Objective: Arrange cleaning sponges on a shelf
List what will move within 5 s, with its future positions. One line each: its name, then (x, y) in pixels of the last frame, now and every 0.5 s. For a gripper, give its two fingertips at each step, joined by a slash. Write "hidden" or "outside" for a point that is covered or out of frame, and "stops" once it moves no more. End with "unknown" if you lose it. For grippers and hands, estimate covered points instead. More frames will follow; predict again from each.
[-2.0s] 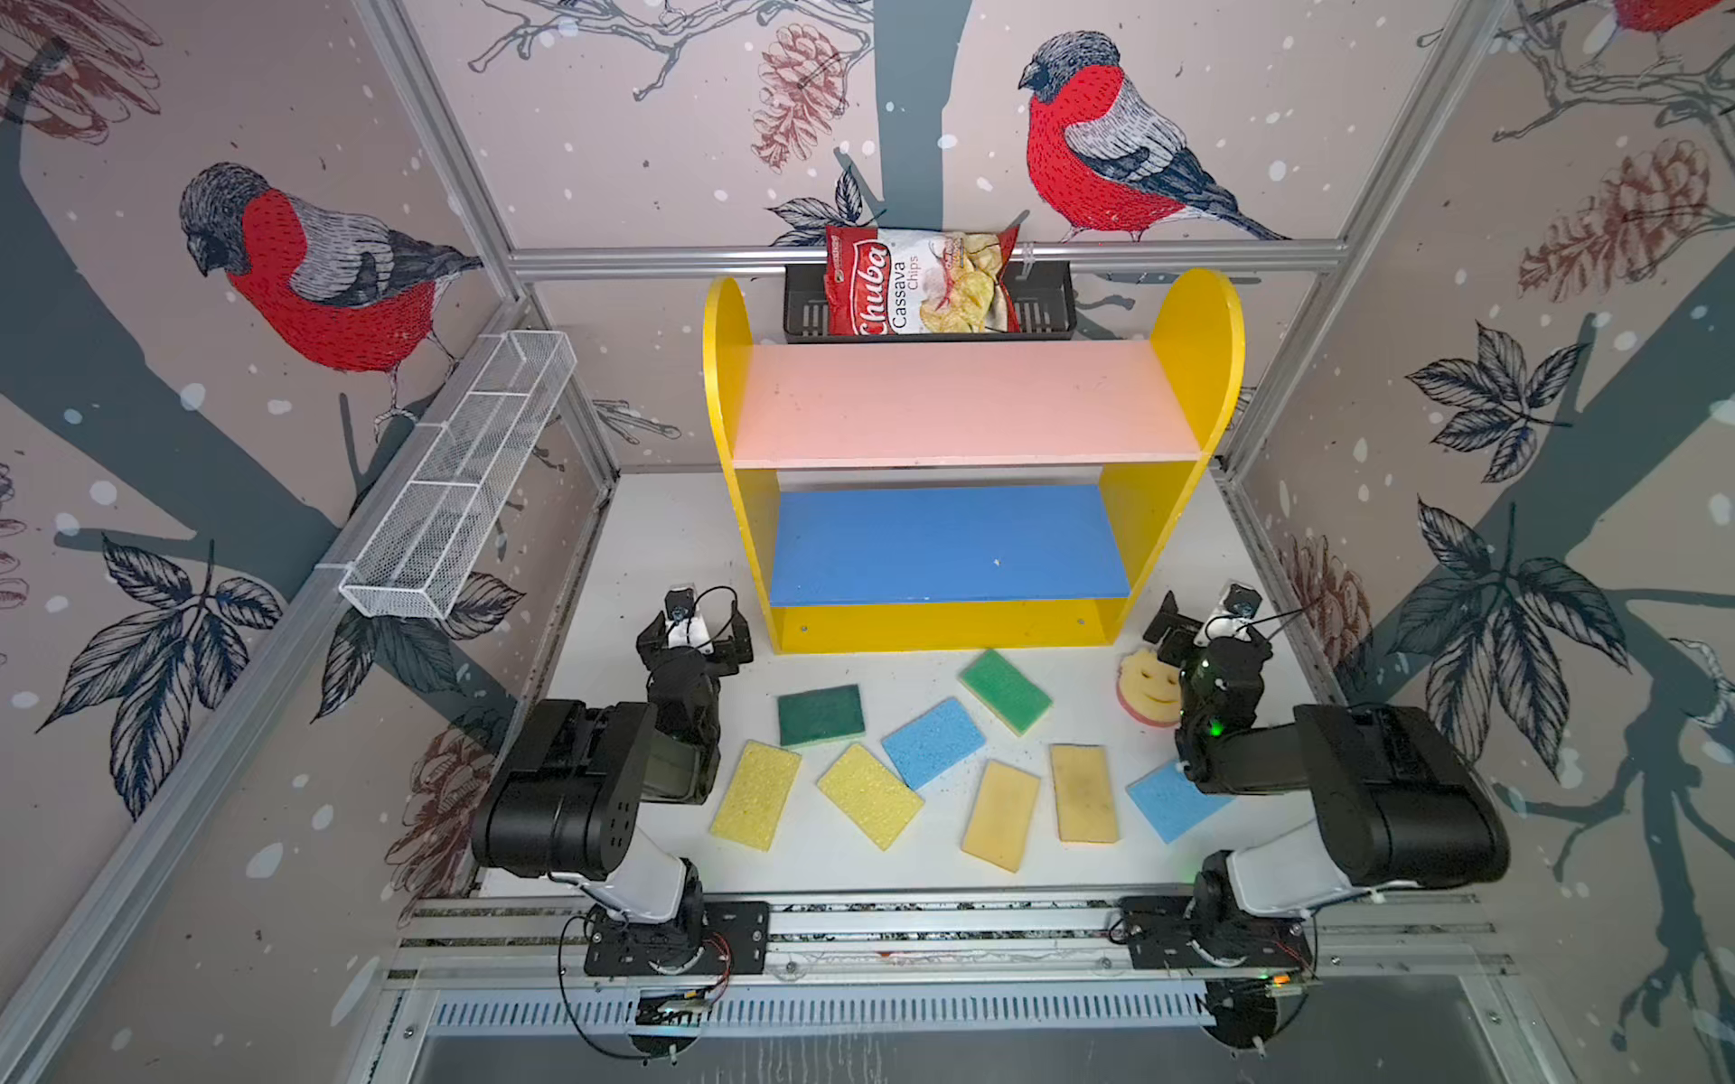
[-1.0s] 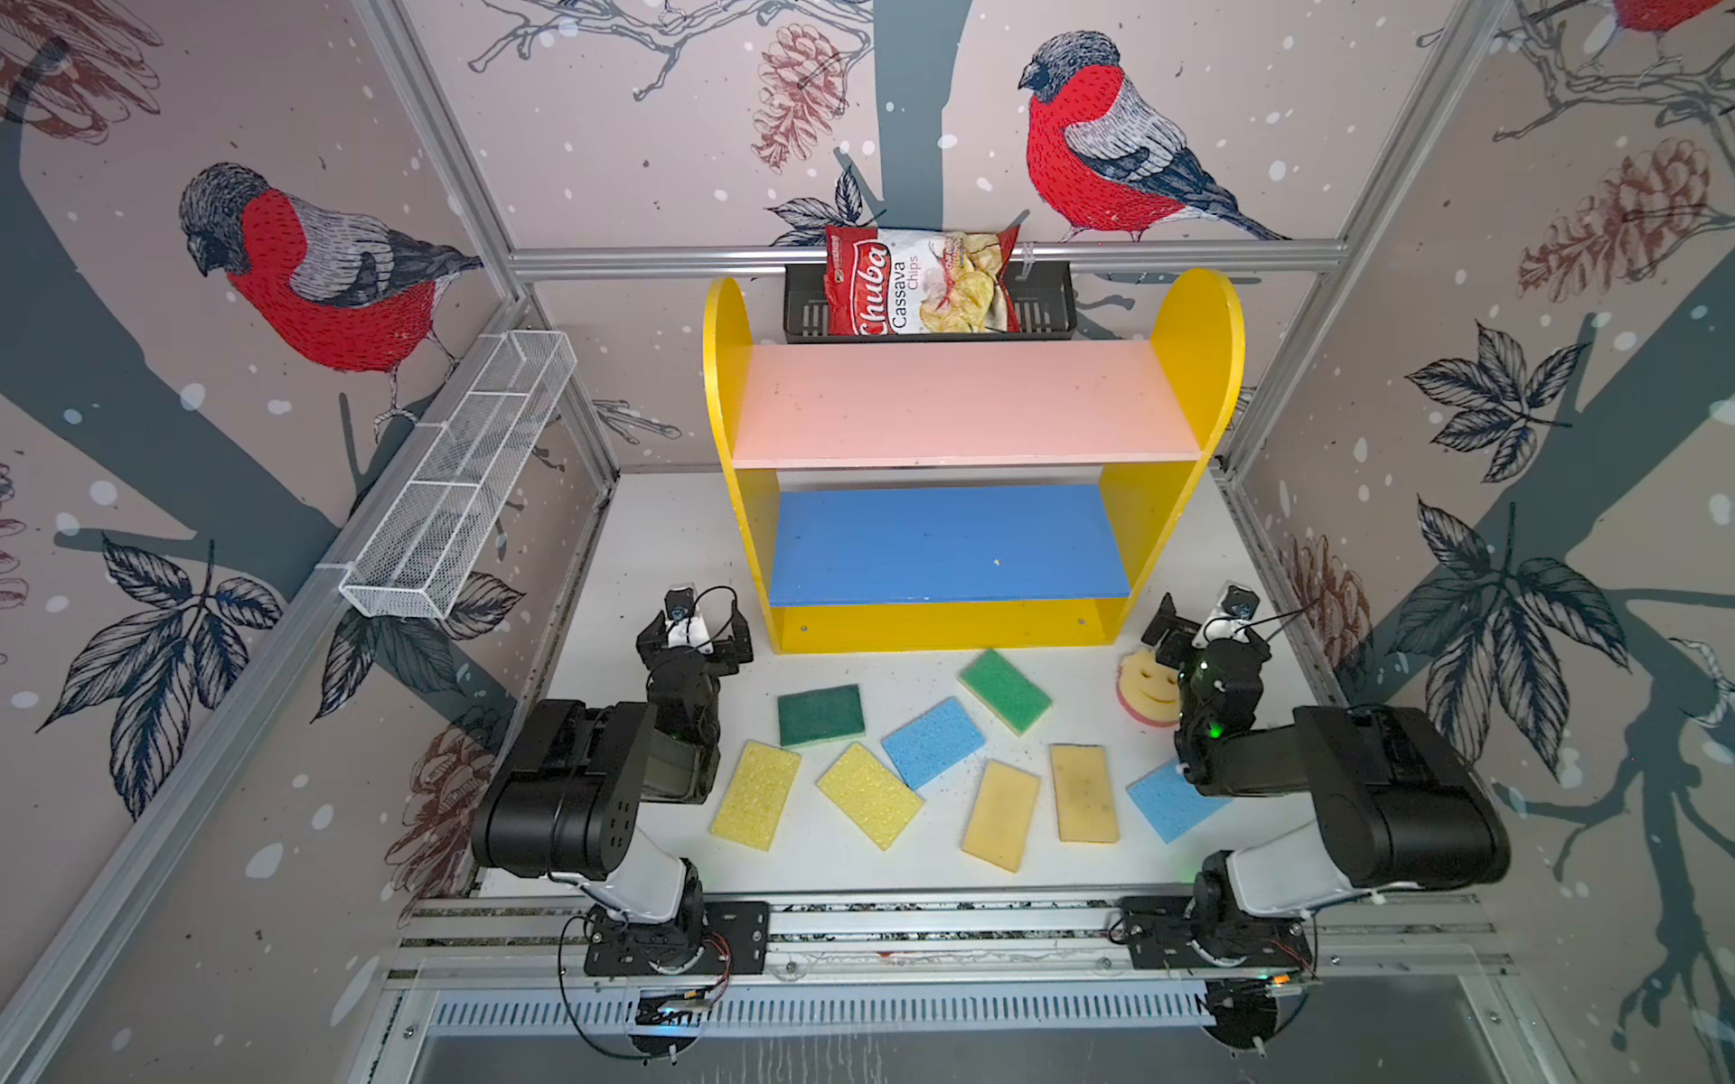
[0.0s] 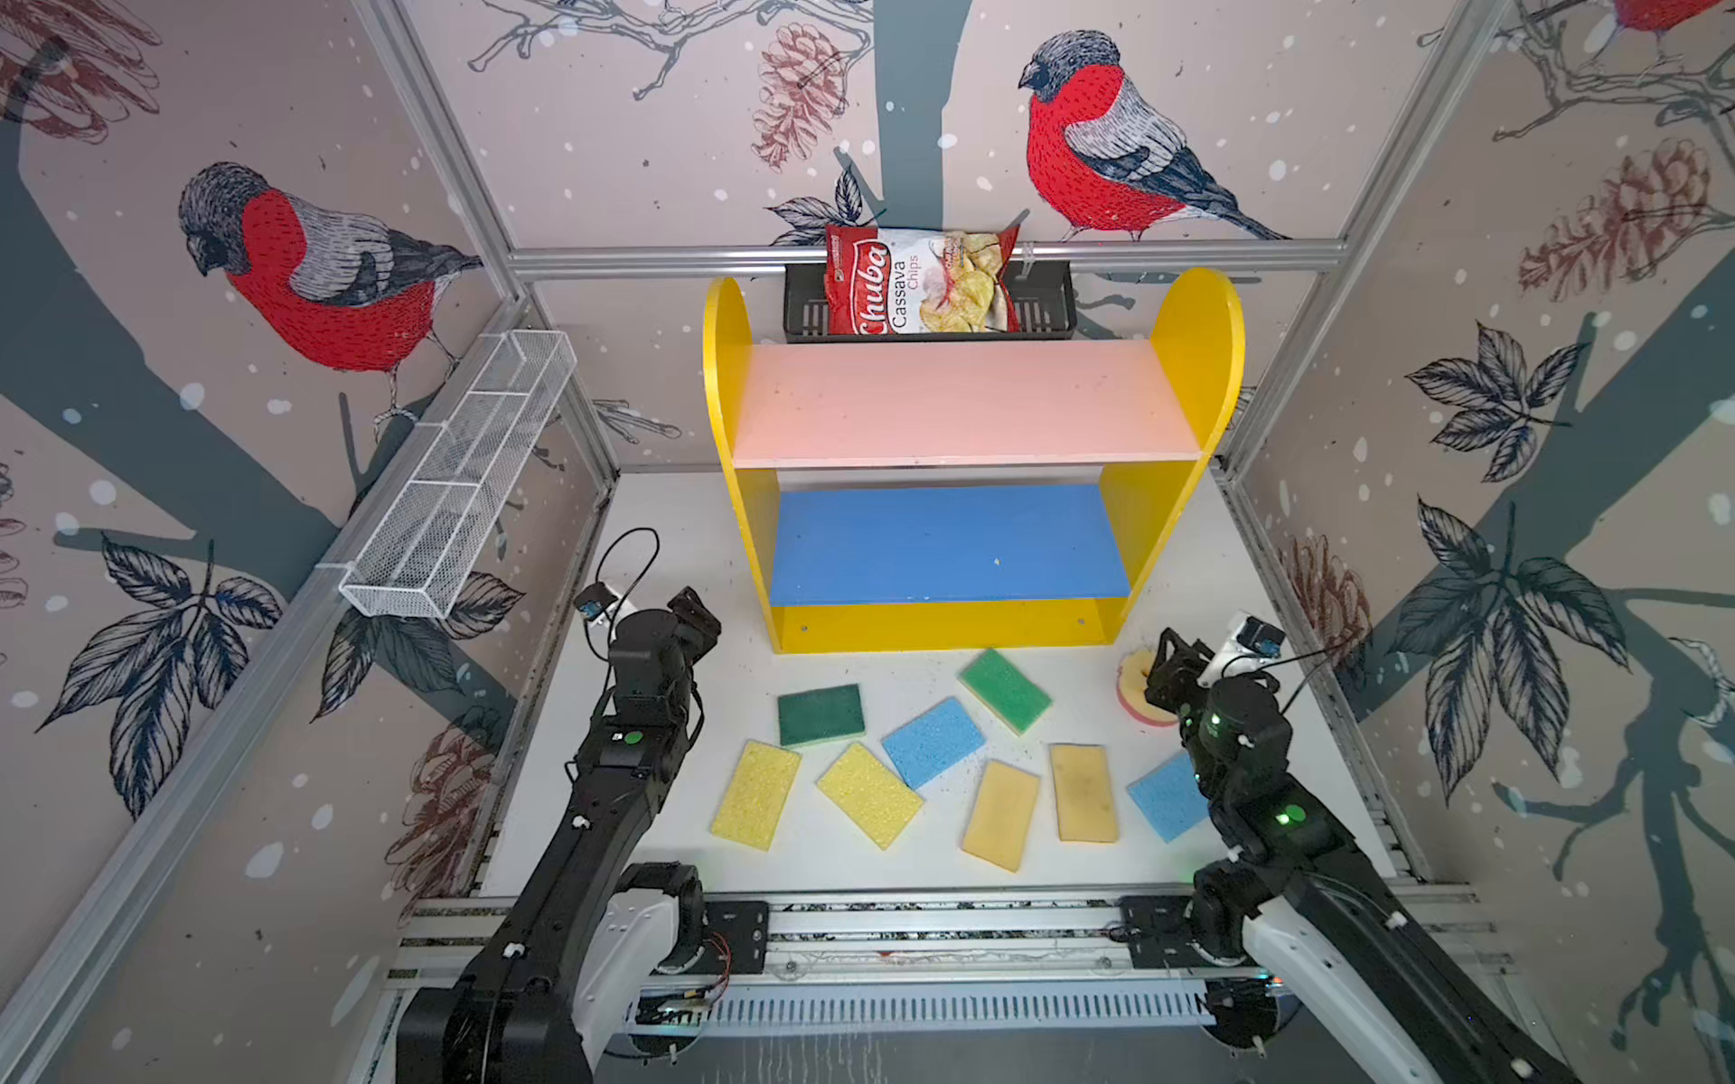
yellow shelf with pink and blue boards: (962, 477) (962, 477) (962, 477) (962, 474) (968, 466) (972, 465) (987, 455) stops
robot's left gripper: (657, 622)/(691, 591) (730, 627)/(748, 617) (747, 609)/(761, 601) (753, 598)/(761, 593) (760, 591)/(767, 587) (763, 593)/(770, 589) (782, 580)/(789, 577) (789, 578)/(796, 574) (776, 598)/(788, 592) (737, 654)/(776, 636) (727, 687)/(773, 663)
robot's right gripper: (1165, 632)/(1192, 644) (1167, 600)/(1179, 608) (1139, 591)/(1145, 596) (1134, 571)/(1138, 575) (1134, 591)/(1138, 594) (1124, 604)/(1128, 607) (1123, 584)/(1126, 587) (1117, 584)/(1121, 587) (1055, 635)/(1079, 641) (954, 679)/(996, 674) (850, 672)/(885, 658)

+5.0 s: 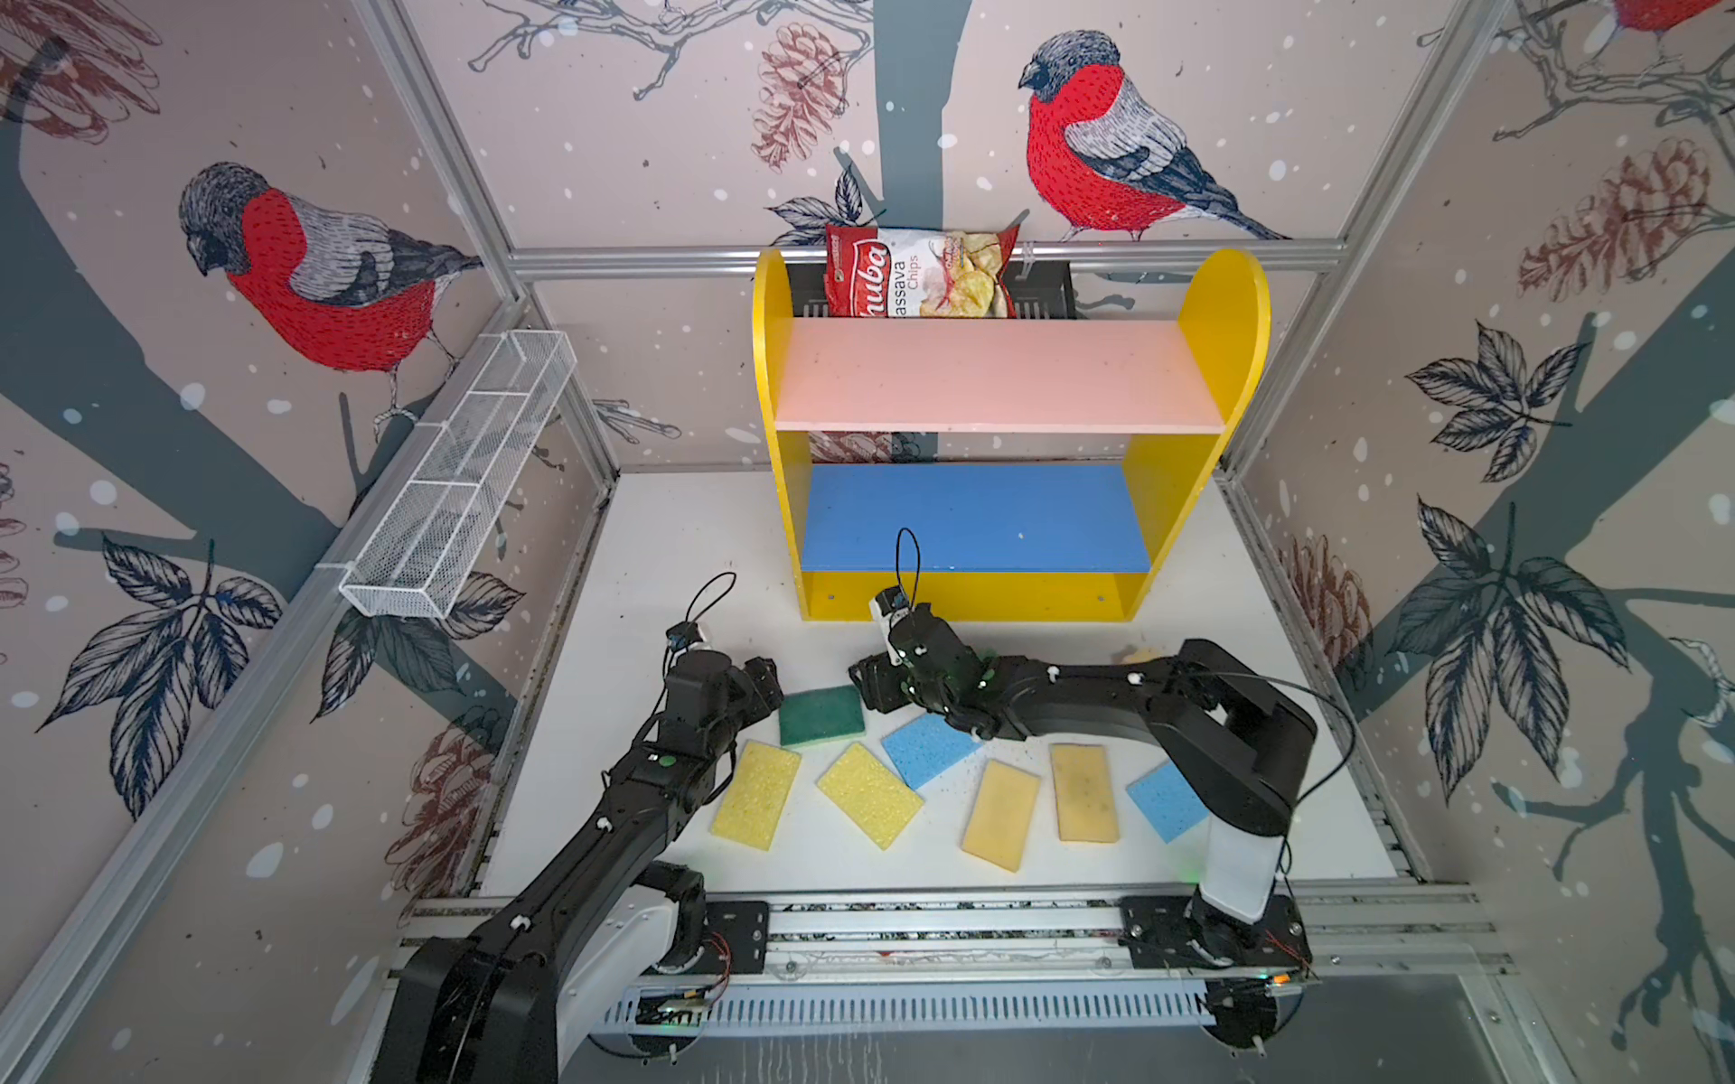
robot's left gripper: (727, 687)/(773, 663) (748, 694)/(776, 680) (768, 688)/(792, 676) (794, 679)/(808, 672) (772, 661)/(805, 645) (793, 670)/(813, 661) (830, 667)/(848, 660) (808, 645)/(827, 638) (802, 688)/(822, 681) (805, 676)/(831, 666) (791, 689)/(809, 681)
robot's right gripper: (850, 672)/(885, 658) (841, 698)/(858, 690) (847, 688)/(857, 684) (832, 651)/(856, 641) (859, 648)/(892, 637) (851, 698)/(873, 691) (853, 658)/(877, 657) (849, 697)/(878, 691) (833, 689)/(860, 685) (837, 668)/(864, 666) (823, 702)/(847, 698)

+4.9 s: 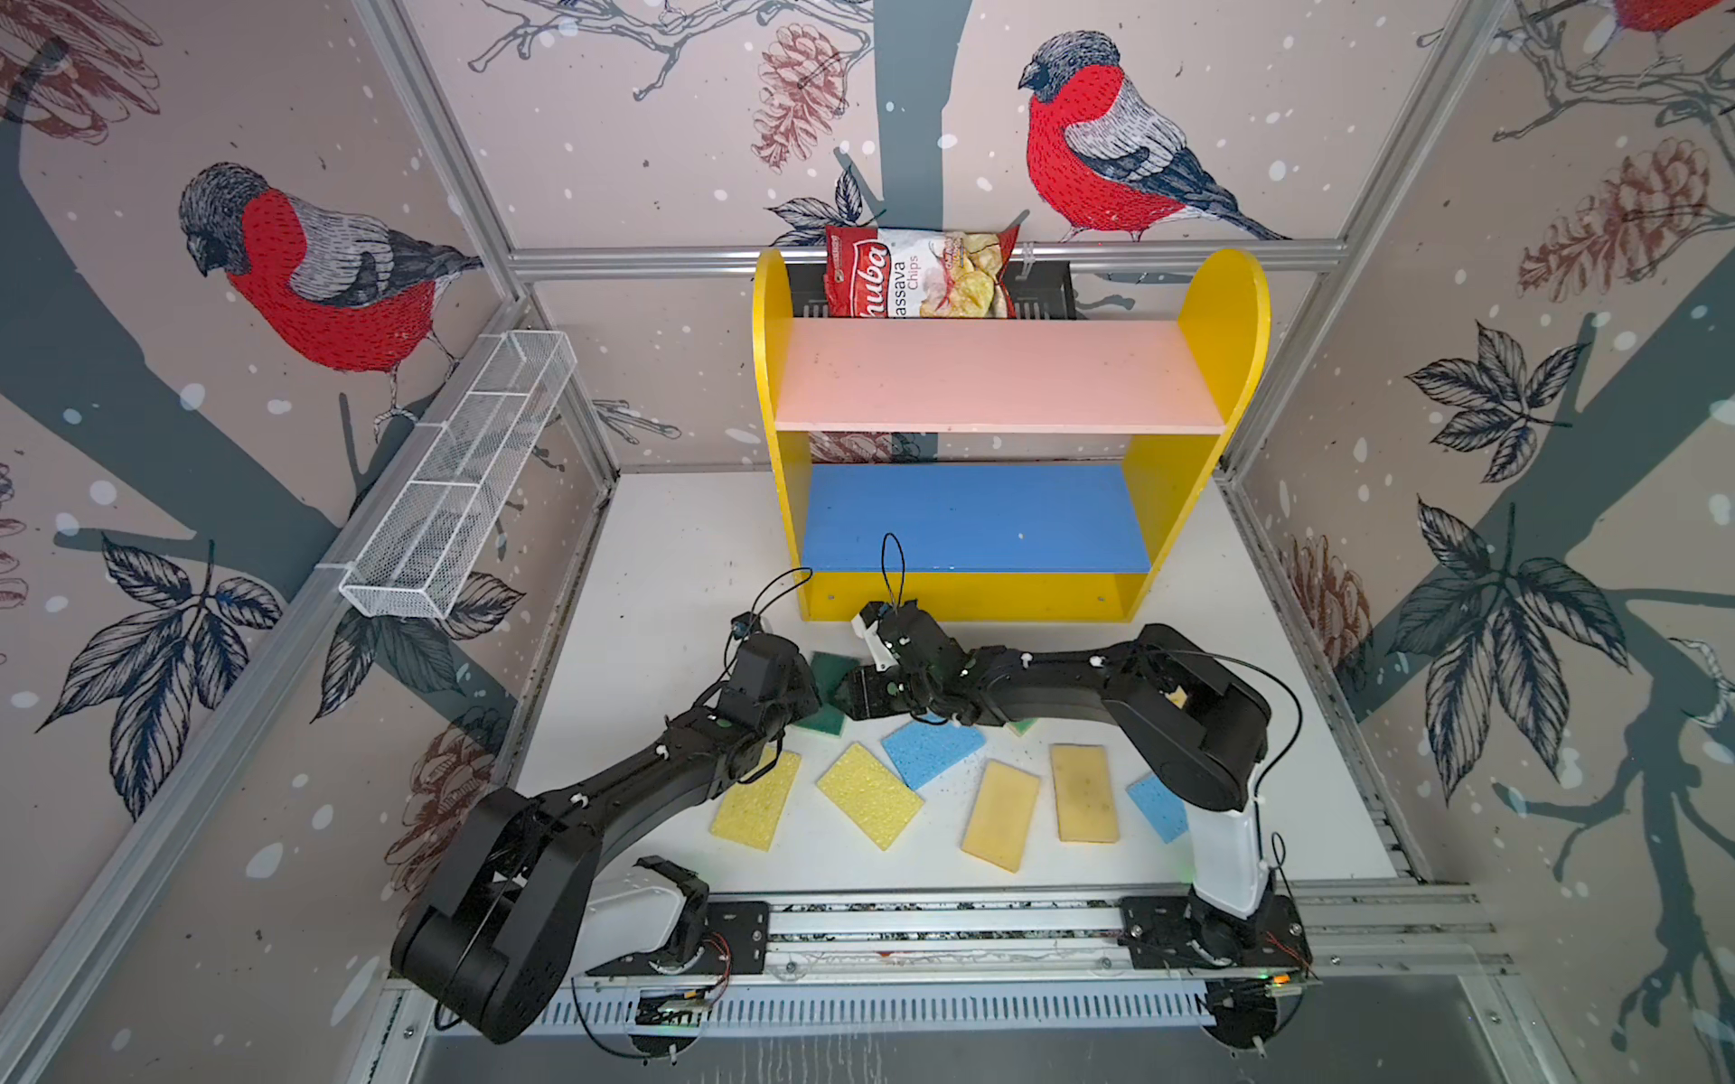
dark green sponge: (824, 691) (827, 688) (841, 669) (858, 645) (863, 629) stops
robot's left gripper: (790, 683)/(812, 675) (800, 693)/(817, 686) (822, 670)/(843, 661) (810, 668)/(836, 658) (794, 675)/(821, 664) (785, 682)/(813, 670) (778, 677)/(806, 666) (770, 683)/(798, 671) (769, 690)/(797, 678) stops
robot's right gripper: (828, 699)/(854, 695) (821, 695)/(841, 693) (854, 671)/(856, 671) (872, 648)/(874, 648) (876, 634)/(879, 634) (875, 625)/(894, 621) (885, 635)/(906, 630) (864, 688)/(865, 688) (871, 672)/(872, 672) stops

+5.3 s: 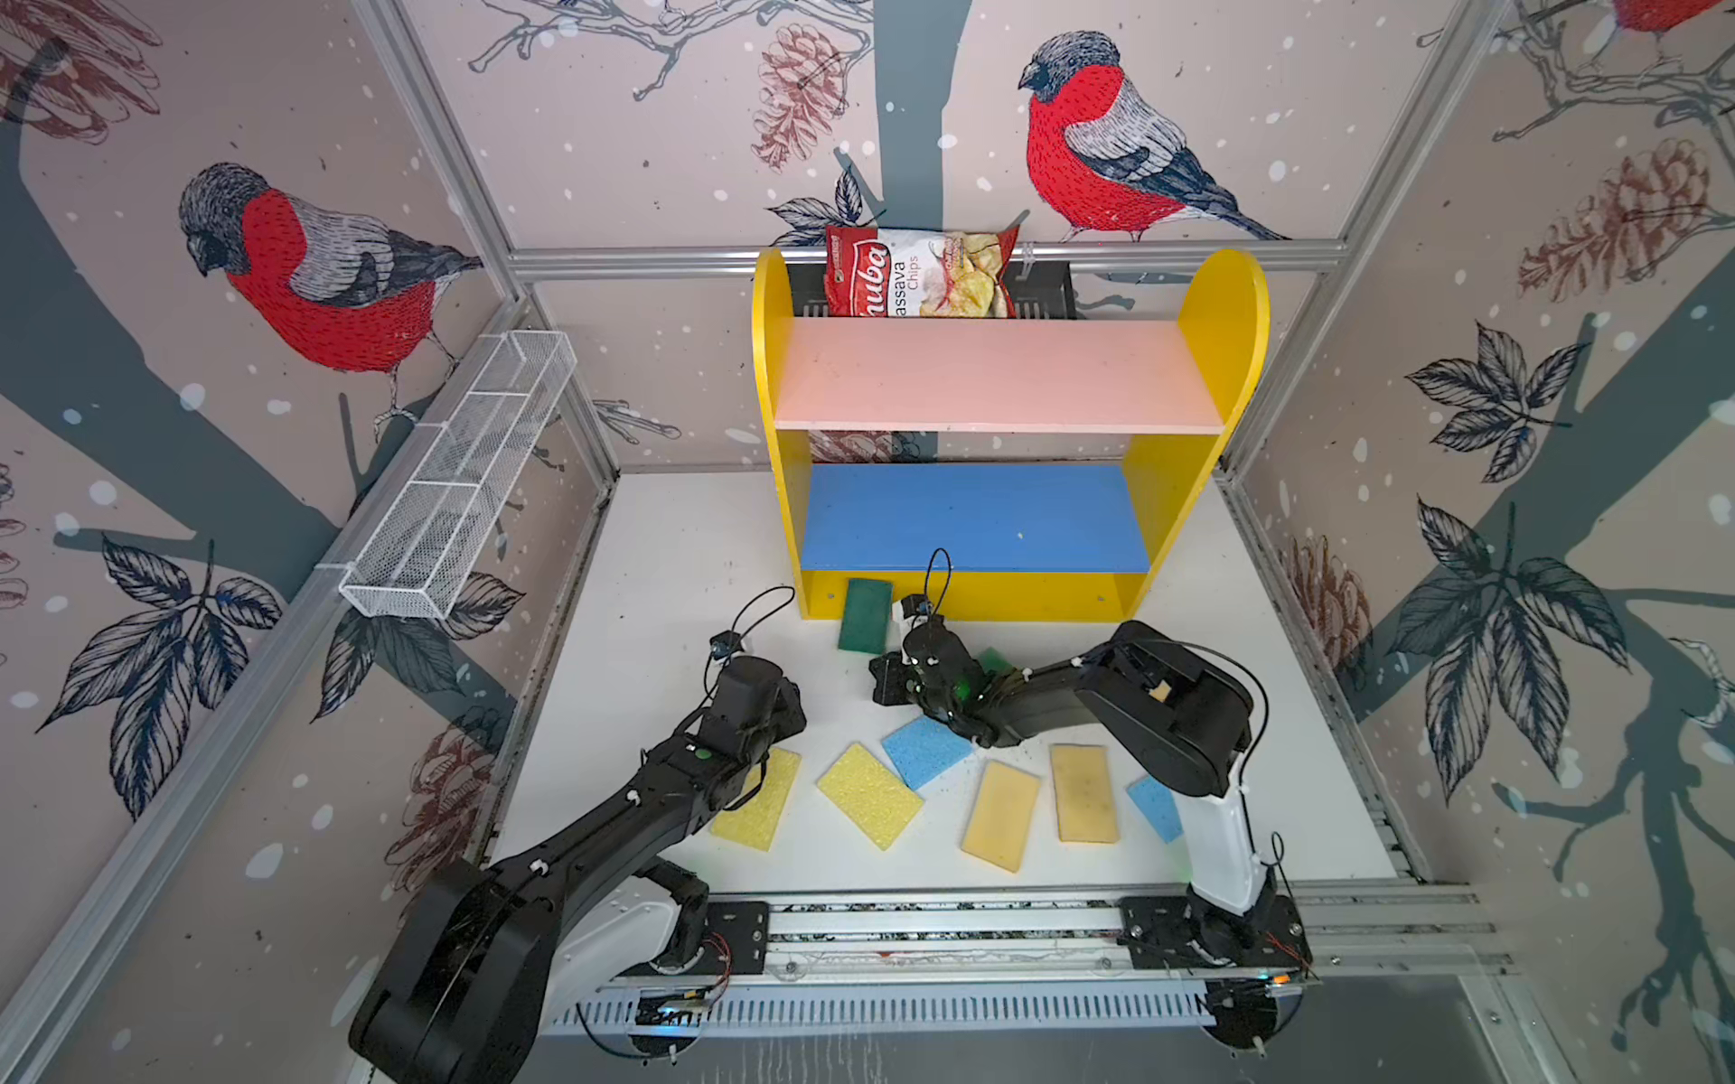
robot's left gripper: (769, 700)/(797, 688) (769, 702)/(797, 690) (771, 702)/(799, 690) (786, 702)/(791, 700) (792, 701)/(794, 700) (798, 703)/(800, 703) (799, 702)/(801, 702) (818, 690)/(822, 689) (848, 657)/(849, 657) (859, 642)/(860, 642) (863, 621)/(864, 621)
robot's right gripper: (871, 664)/(872, 664) (865, 668)/(866, 668) (868, 653)/(869, 653) (874, 676)/(874, 676) (864, 648)/(865, 648) (859, 651)/(860, 651) (849, 634)/(850, 634) (888, 652)/(889, 652) (926, 649)/(927, 649) (944, 647)/(945, 647) (947, 648)/(948, 648)

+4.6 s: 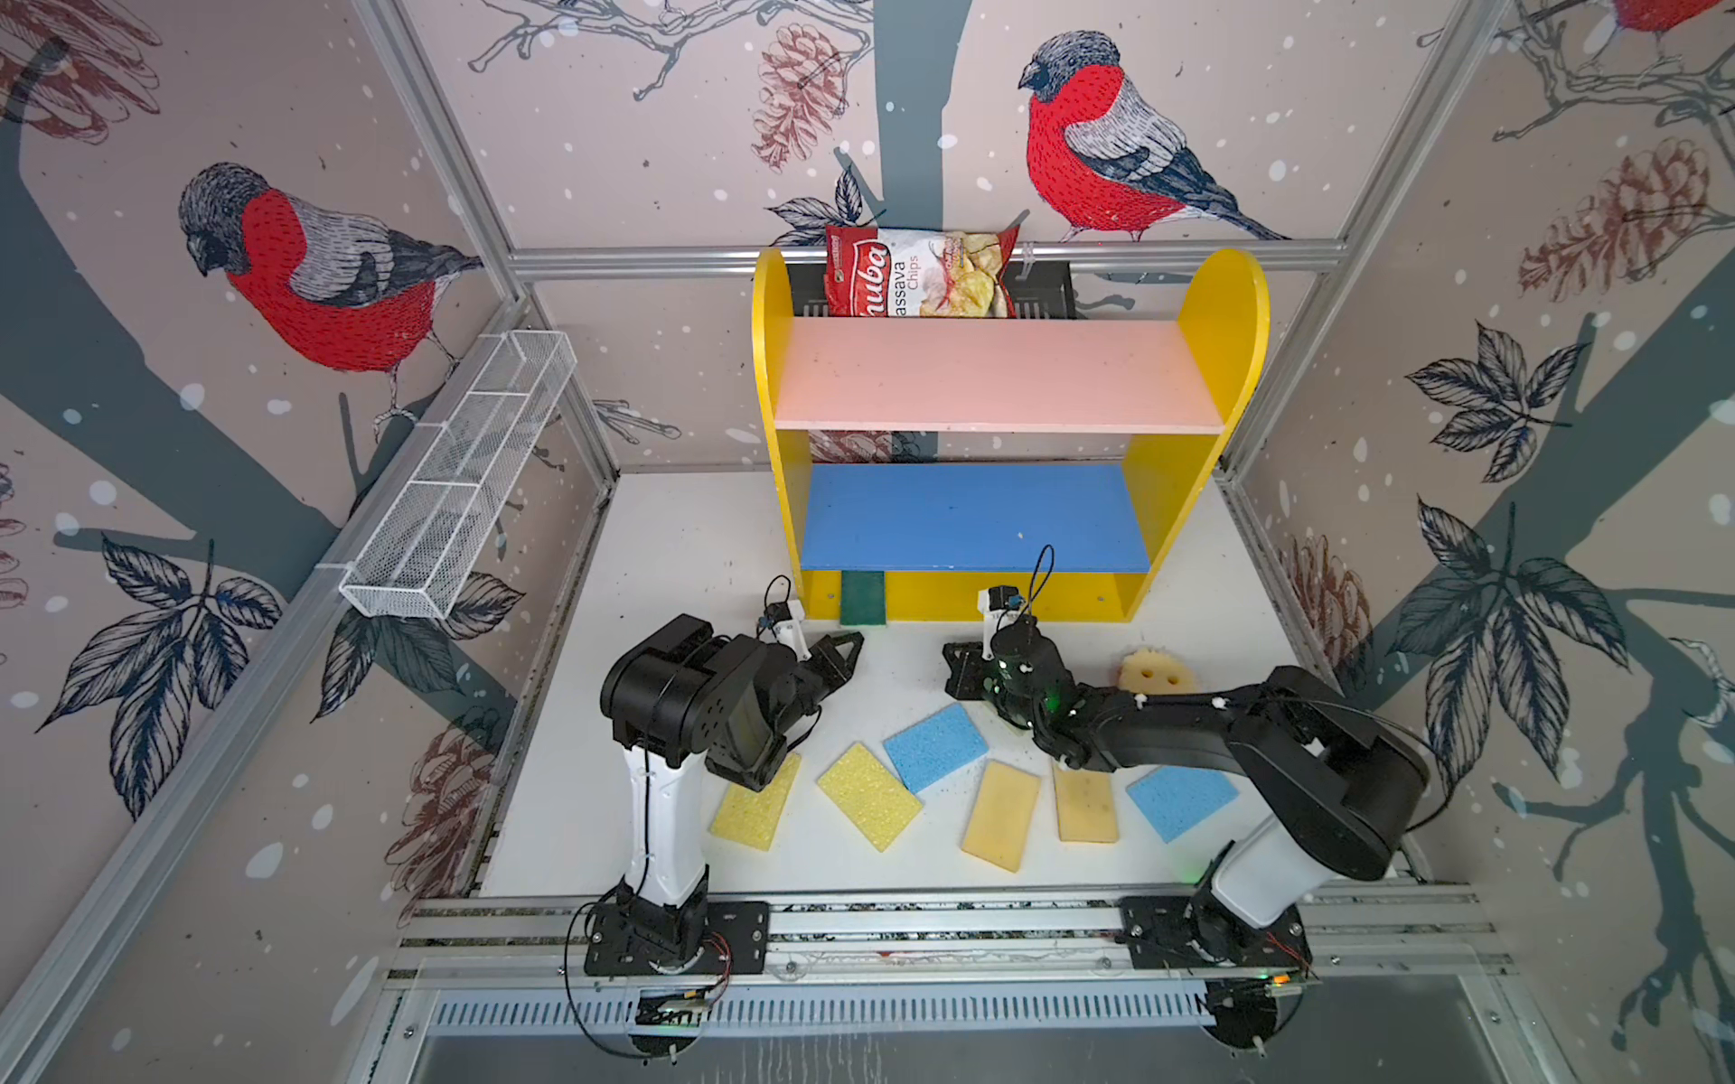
robot's left gripper: (860, 638)/(861, 637) (863, 620)/(864, 619) (862, 616)/(863, 615) (853, 634)/(854, 633) (859, 619)/(860, 619) (869, 605)/(870, 605) (856, 626)/(857, 626) (823, 631)/(824, 630) (747, 666)/(771, 652) (708, 697)/(736, 679) (708, 710)/(736, 691)
robot's right gripper: (945, 648)/(946, 648) (947, 648)/(948, 648) (950, 655)/(951, 655) (948, 661)/(949, 661) (945, 662)/(946, 662) (954, 669)/(955, 670) (952, 669)/(953, 669) (908, 646)/(930, 641) (881, 618)/(915, 611) (871, 583)/(892, 585) (898, 642)/(914, 645)

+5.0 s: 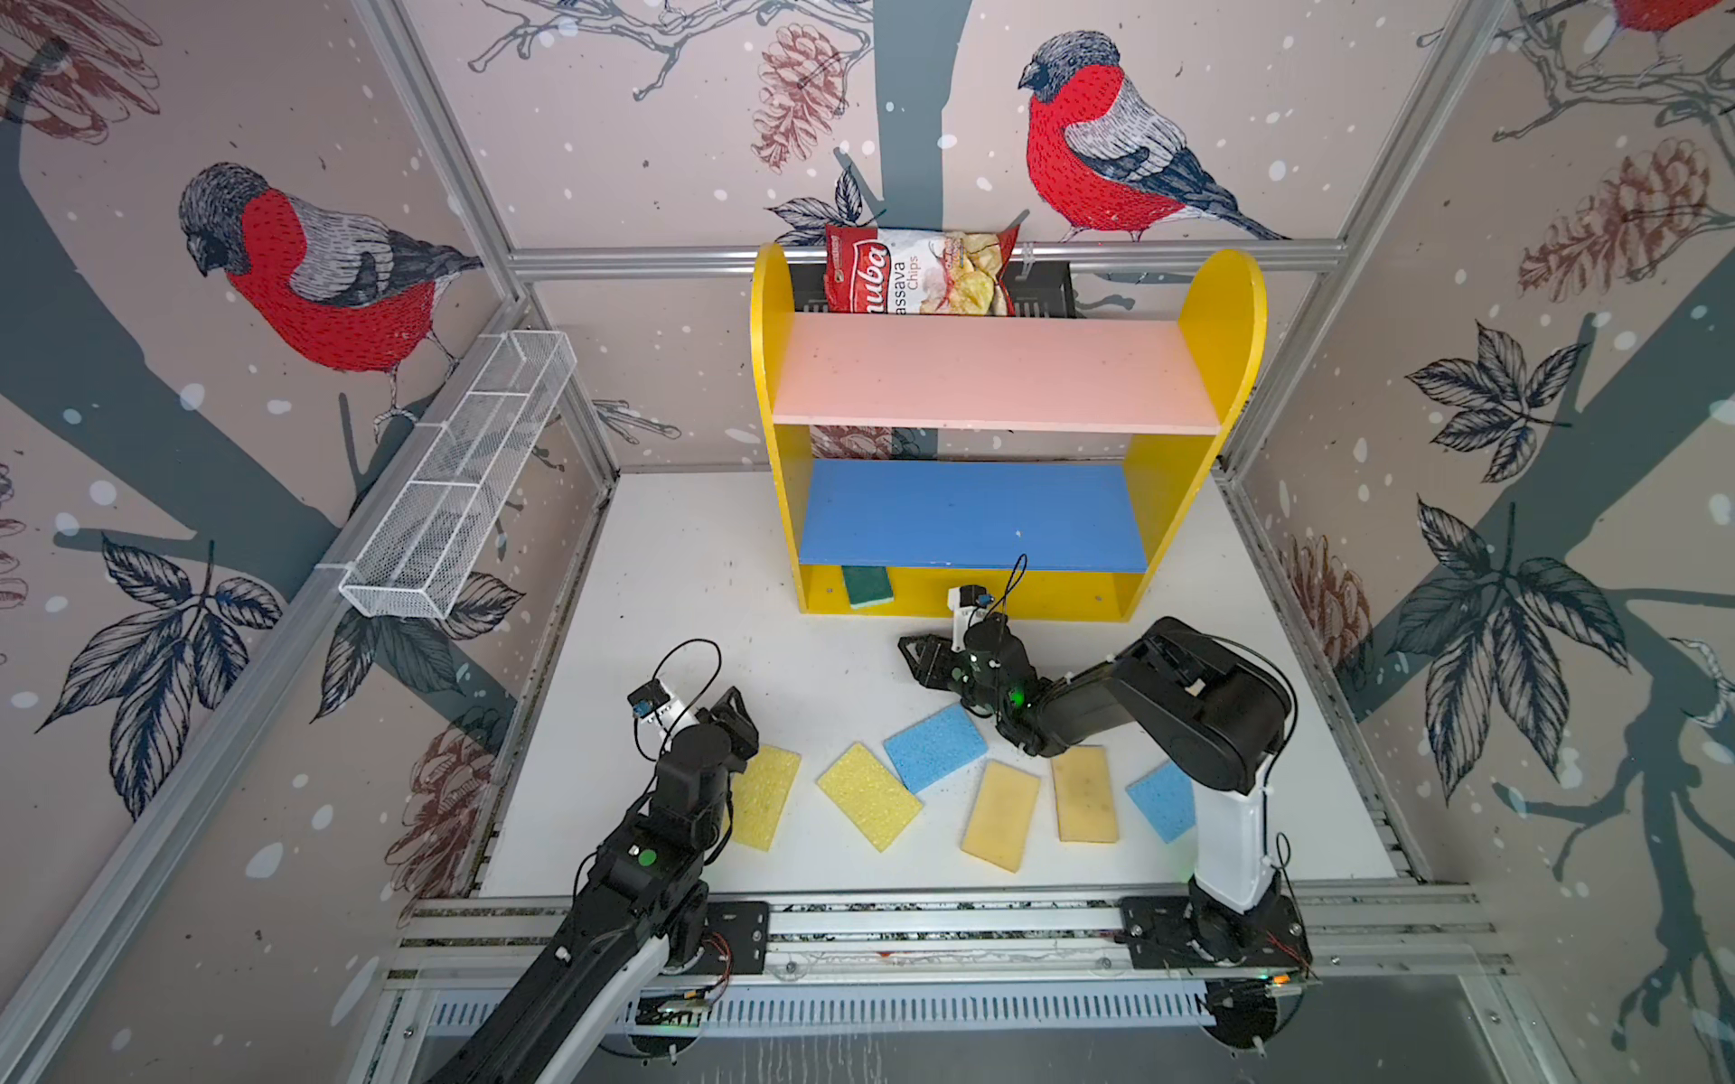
robot's left gripper: (708, 710)/(736, 691) (707, 700)/(735, 682) (705, 706)/(734, 687) (706, 705)/(735, 687) (706, 707)/(735, 689) (702, 704)/(732, 684) (704, 709)/(733, 689) (706, 706)/(735, 687) (704, 710)/(732, 691) (710, 738)/(751, 712) (736, 715)/(774, 696)
robot's right gripper: (898, 642)/(914, 645) (905, 614)/(914, 620) (895, 590)/(903, 596) (882, 588)/(889, 593) (879, 594)/(886, 599) (879, 605)/(886, 609) (871, 606)/(878, 611) (873, 602)/(879, 607) (874, 629)/(881, 633) (851, 667)/(875, 665) (958, 667)/(990, 671)

